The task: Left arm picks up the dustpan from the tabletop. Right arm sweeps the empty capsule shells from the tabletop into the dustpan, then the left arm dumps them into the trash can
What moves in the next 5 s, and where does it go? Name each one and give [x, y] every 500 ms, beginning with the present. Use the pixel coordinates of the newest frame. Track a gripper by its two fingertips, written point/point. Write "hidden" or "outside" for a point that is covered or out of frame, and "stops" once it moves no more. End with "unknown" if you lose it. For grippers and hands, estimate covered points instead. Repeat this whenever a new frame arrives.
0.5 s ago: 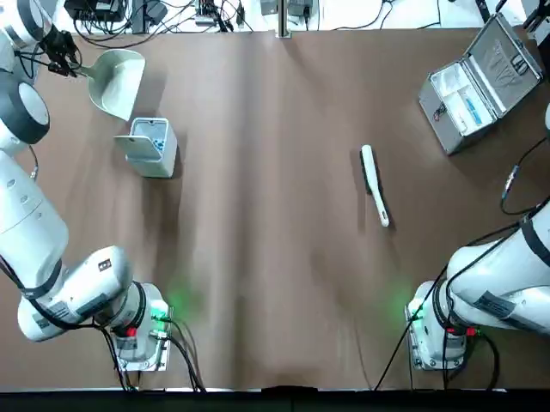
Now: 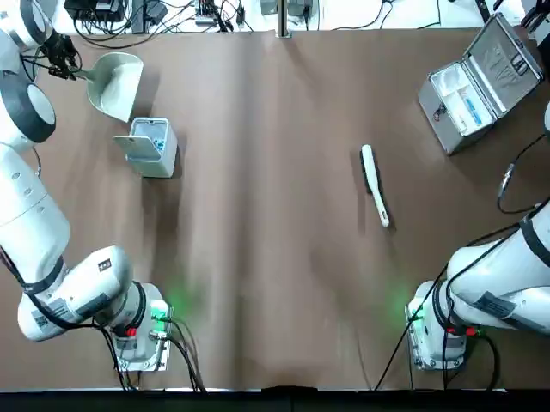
pale green dustpan: [110, 84] [107, 98] [105, 112] [101, 123] [101, 128] stops
left gripper: [73, 79]/[77, 71] [70, 93]/[74, 85] [68, 107]/[71, 99] [64, 119]/[68, 110] [64, 124]/[67, 115] [63, 125]/[68, 115] [55, 123]/[61, 111] [39, 86]/[46, 73] outside outside outside

